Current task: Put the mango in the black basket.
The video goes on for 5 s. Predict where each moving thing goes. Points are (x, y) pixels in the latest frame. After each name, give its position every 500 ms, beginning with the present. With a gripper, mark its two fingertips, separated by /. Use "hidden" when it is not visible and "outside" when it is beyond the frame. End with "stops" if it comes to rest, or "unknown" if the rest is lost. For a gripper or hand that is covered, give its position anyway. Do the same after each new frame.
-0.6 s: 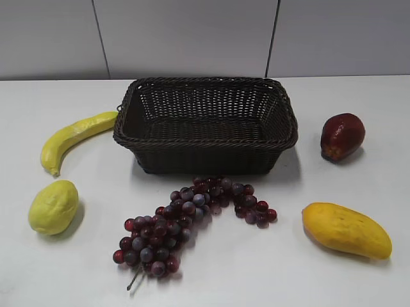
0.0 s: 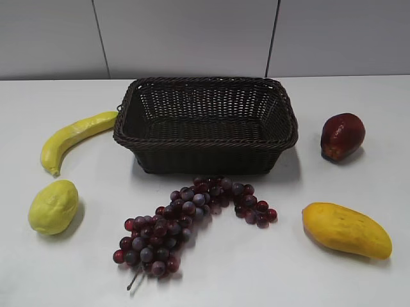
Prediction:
yellow-orange mango: (347, 231) (347, 231) (347, 231) (347, 231) (347, 231) (347, 224) (345, 202) (299, 77) (238, 107) (226, 123) (224, 127)
robot's right gripper: outside outside outside (387, 175)/outside (349, 222)/(367, 186) (332, 244)/(347, 210) (326, 225)/(341, 199) (268, 76)/(293, 63) (209, 110)/(232, 97) (207, 128)/(232, 112) (247, 6)/outside

